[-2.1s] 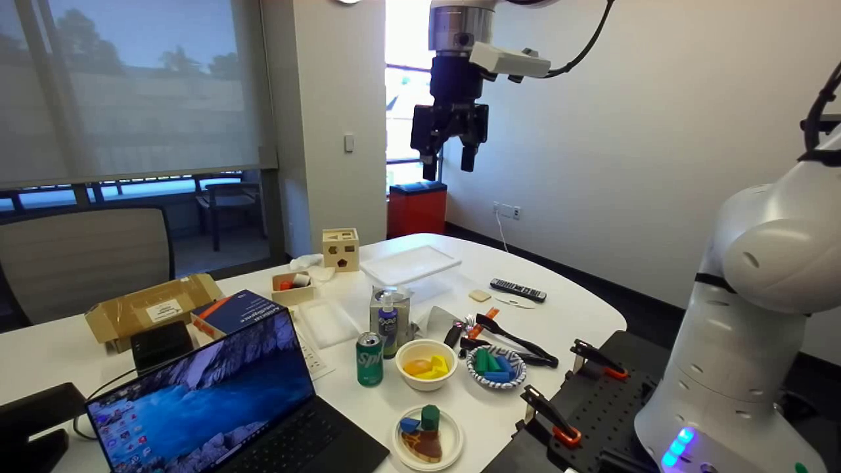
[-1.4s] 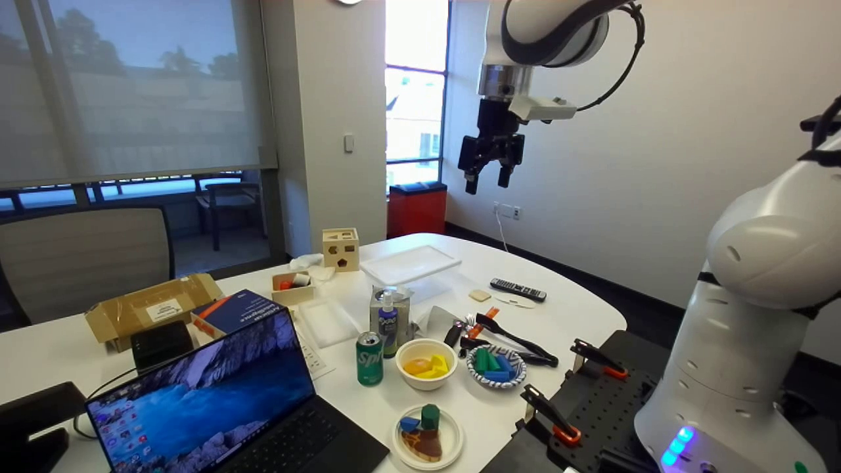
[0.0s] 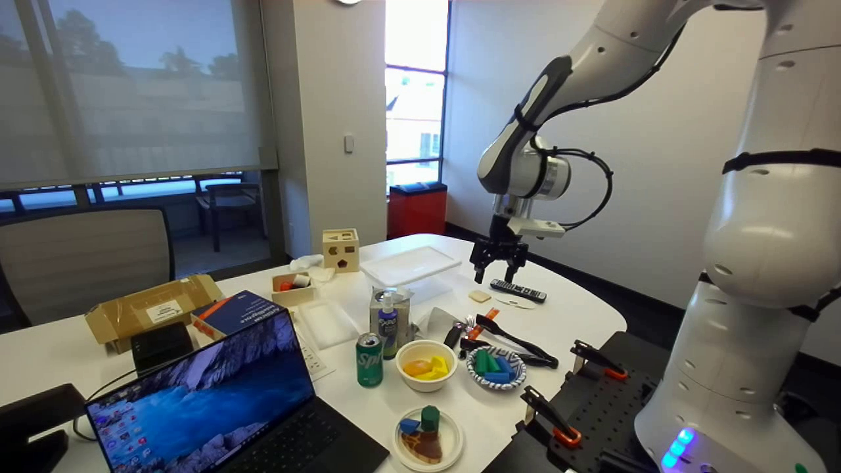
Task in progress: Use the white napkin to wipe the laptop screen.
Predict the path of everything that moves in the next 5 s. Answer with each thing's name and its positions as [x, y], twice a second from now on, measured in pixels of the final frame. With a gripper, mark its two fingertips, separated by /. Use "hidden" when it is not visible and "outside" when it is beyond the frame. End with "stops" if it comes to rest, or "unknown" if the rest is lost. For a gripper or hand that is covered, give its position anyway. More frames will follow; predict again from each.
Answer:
white napkin: [438, 323] [438, 323] [438, 323] [438, 323] [438, 323] [437, 324] [434, 324] [431, 324] [411, 331] [346, 361] [295, 383]
gripper: [506, 282]/[479, 283] [474, 299]/[449, 302] [457, 303]/[435, 307] [445, 312]/[423, 315] [437, 323]/[423, 325] [432, 324]/[431, 324] [440, 308]/[440, 308] [442, 300]/[442, 300] [419, 323]/[419, 323] [350, 353]/[350, 354] [292, 384]/[292, 385]

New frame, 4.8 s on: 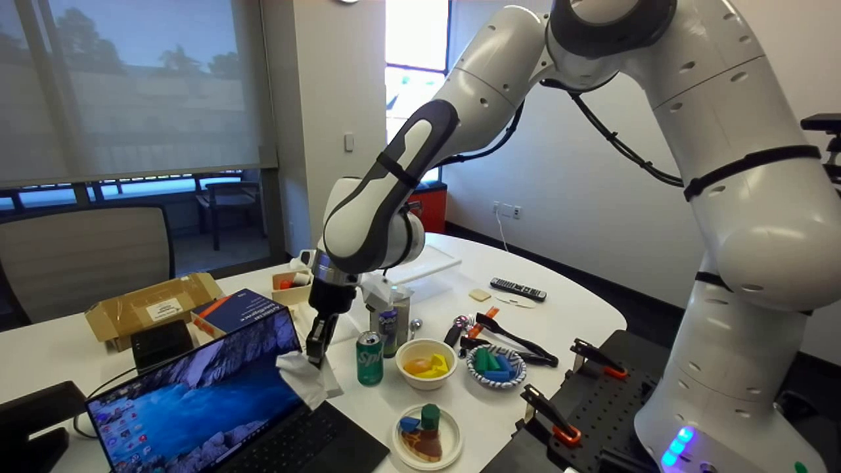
white napkin: [307, 378] [276, 390] [244, 401] [254, 399] [264, 397] [254, 398] [239, 382] [239, 354] [265, 334] [297, 351] [300, 385]
gripper: [314, 370]/[313, 371] [270, 400]/[270, 401] [252, 383]/[252, 384] [269, 369]/[268, 369] [277, 372]/[277, 372] [261, 387]/[261, 387] [245, 365]/[244, 366] [246, 342]/[246, 342] [276, 318]/[276, 319] [303, 340]/[302, 340] [310, 374]/[310, 374]

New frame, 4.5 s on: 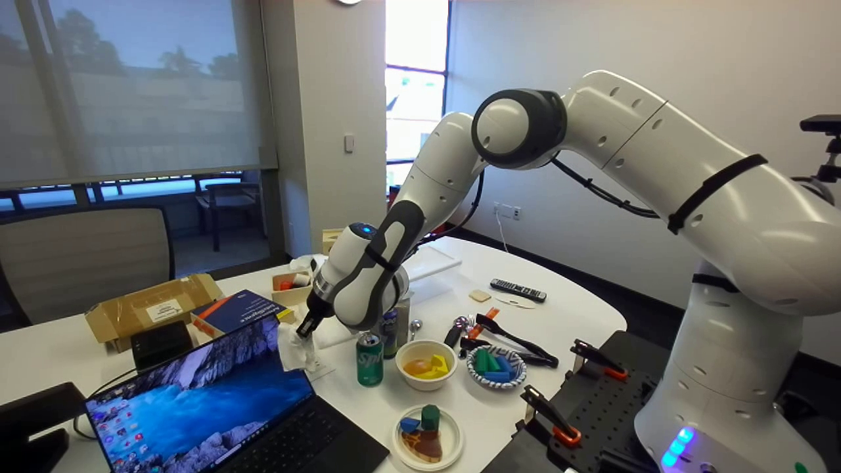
white napkin: [297, 348] [301, 383] [288, 401] [267, 397] [263, 361] [315, 308] [373, 261] [434, 261] [455, 289] [453, 303] [447, 305]
gripper: [301, 337]/[301, 338] [310, 372]/[310, 372] [293, 391]/[293, 391] [275, 385]/[274, 386] [269, 352]/[269, 352] [318, 311]/[318, 312] [379, 251]/[379, 251] [444, 248]/[443, 248] [460, 284]/[459, 284] [453, 293]/[448, 294] [462, 283]/[442, 285]

